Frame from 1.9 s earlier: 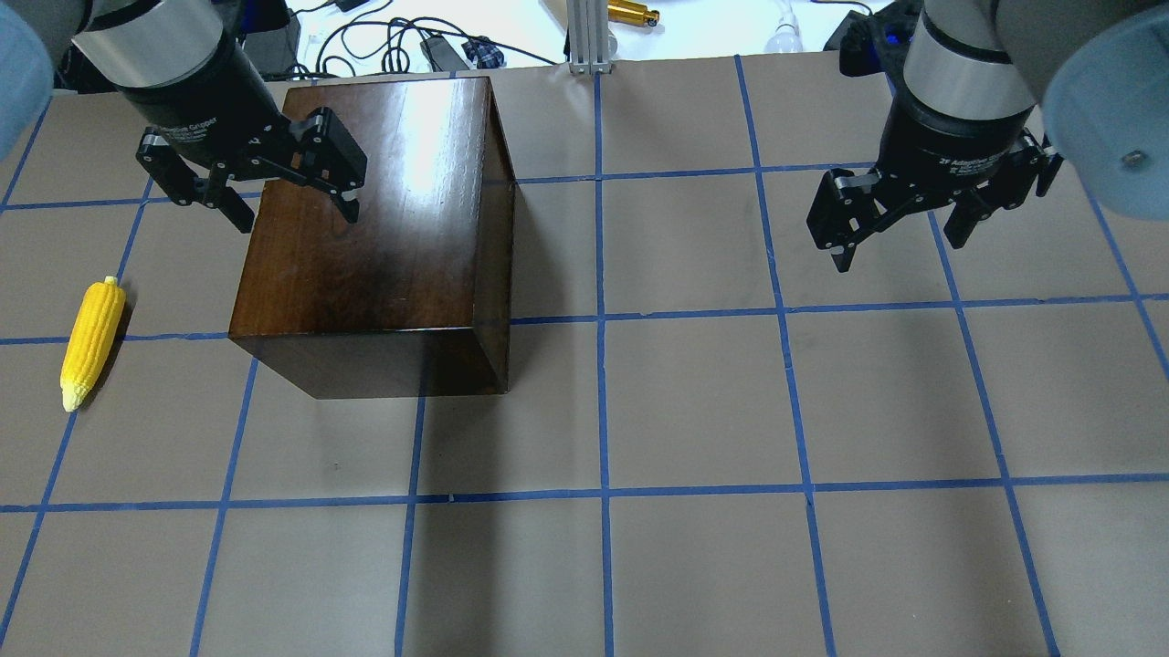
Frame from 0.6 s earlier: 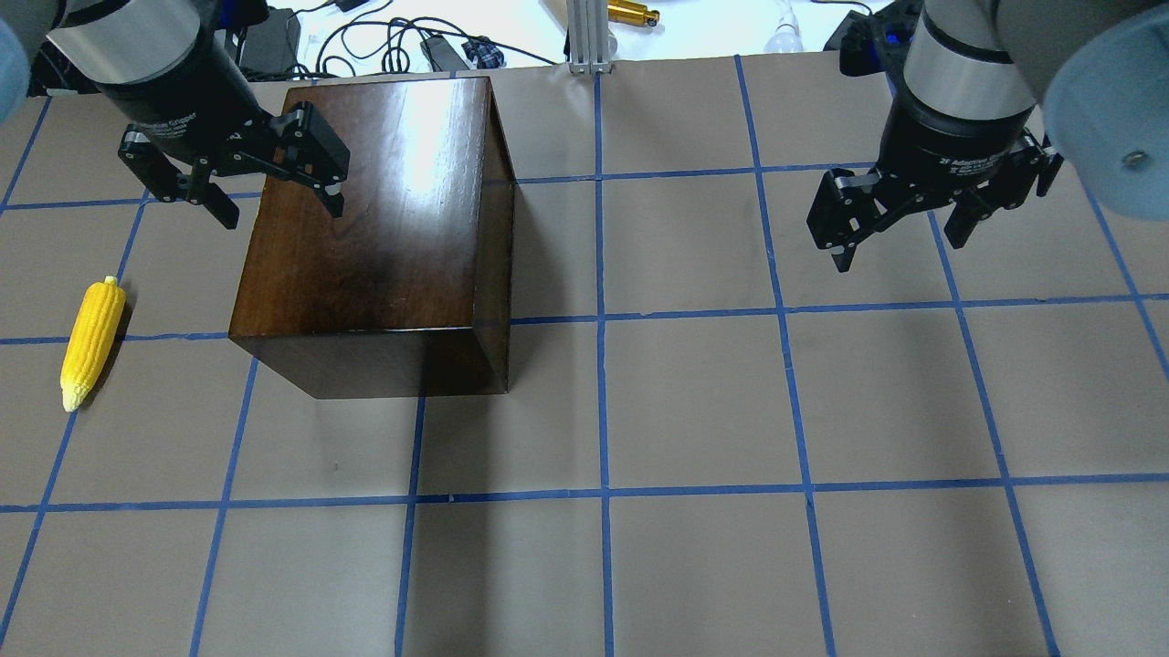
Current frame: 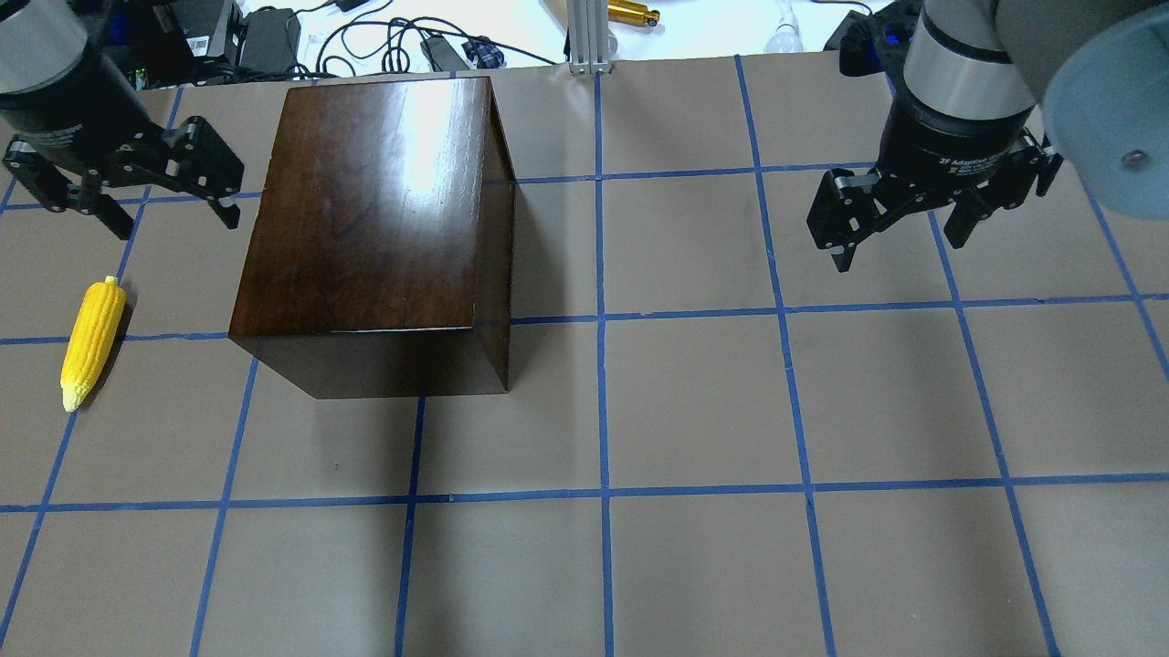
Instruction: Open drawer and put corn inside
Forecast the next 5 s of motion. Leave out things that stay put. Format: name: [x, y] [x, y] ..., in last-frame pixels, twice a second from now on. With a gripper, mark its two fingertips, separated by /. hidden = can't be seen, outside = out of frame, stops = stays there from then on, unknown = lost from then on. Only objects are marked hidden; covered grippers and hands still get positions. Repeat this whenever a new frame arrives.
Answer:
robot's left gripper: [135, 232]/[232, 221] [8, 253]/[104, 242] outside/[87, 246] [54, 257]/[130, 249] [102, 261]/[169, 253] [167, 240]/[220, 226] [207, 230]/[253, 214] [226, 235]/[271, 219] [235, 244]/[279, 227] [237, 249]/[280, 232] [223, 250]/[266, 232]

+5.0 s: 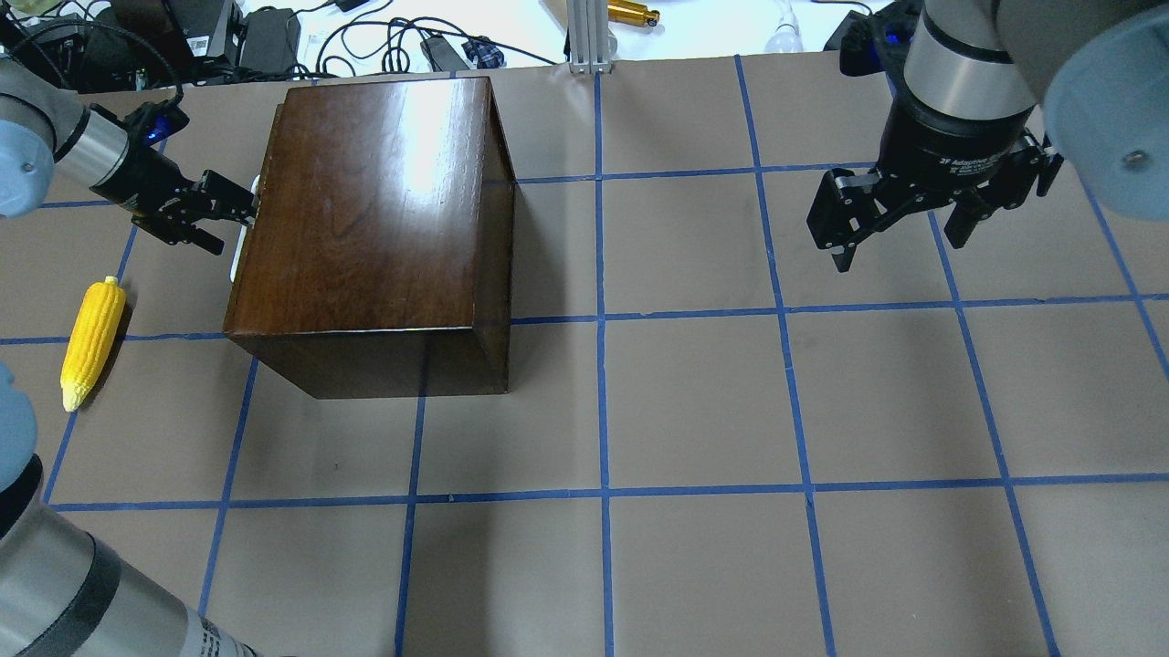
wooden drawer: [334, 235] [306, 238] [282, 239] [262, 240] [246, 242] stops
robot's left gripper: [224, 249]/[268, 232] [195, 256]/[238, 236] [168, 261]/[210, 240] [143, 265]/[186, 244] [122, 271]/[164, 250] [112, 269]/[154, 248] [78, 252]/[126, 232] [32, 268]/[91, 258] [51, 300]/[110, 294] [71, 329]/[128, 326] [79, 335]/[134, 333]

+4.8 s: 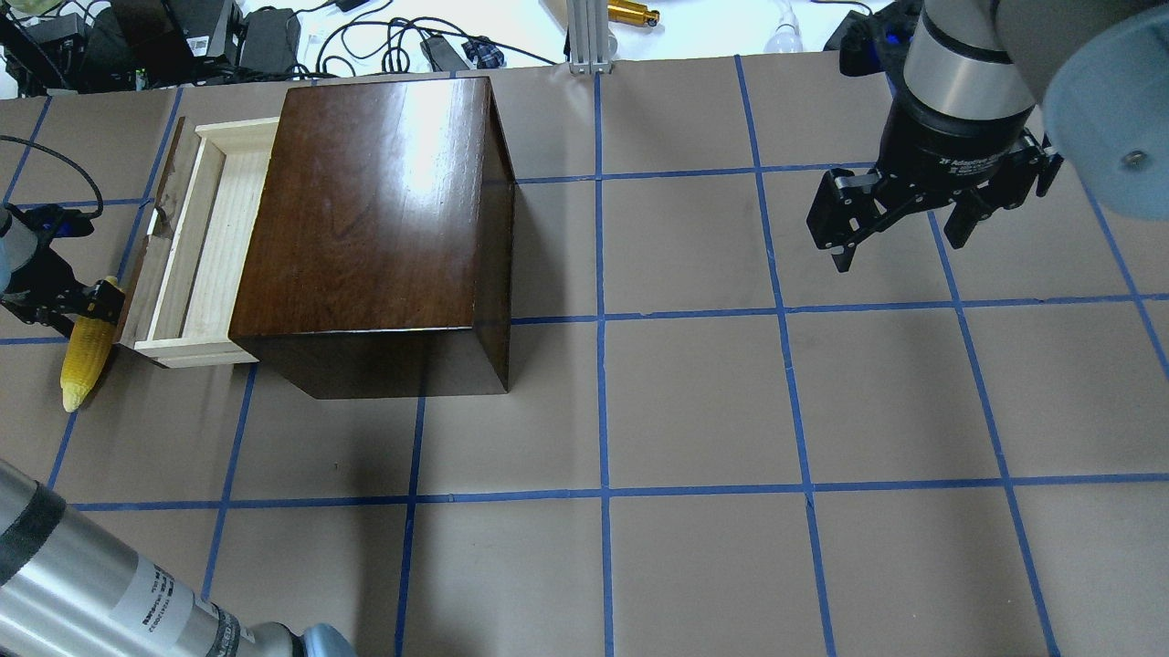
yellow corn cob: [91, 341] [86, 339] [82, 336] [77, 334] [60, 304] [44, 272] [59, 253] [109, 247] [159, 241] [200, 241] [229, 248]
robot's left gripper: [78, 335]/[133, 333] [87, 335]/[130, 334] [106, 335]/[115, 335] [109, 335]/[112, 335] [99, 322]/[101, 322] [73, 279]/[76, 280] [119, 238]/[122, 238] [202, 220]/[205, 220] [194, 220]/[219, 219] [163, 214]/[232, 212] [160, 197]/[238, 194]

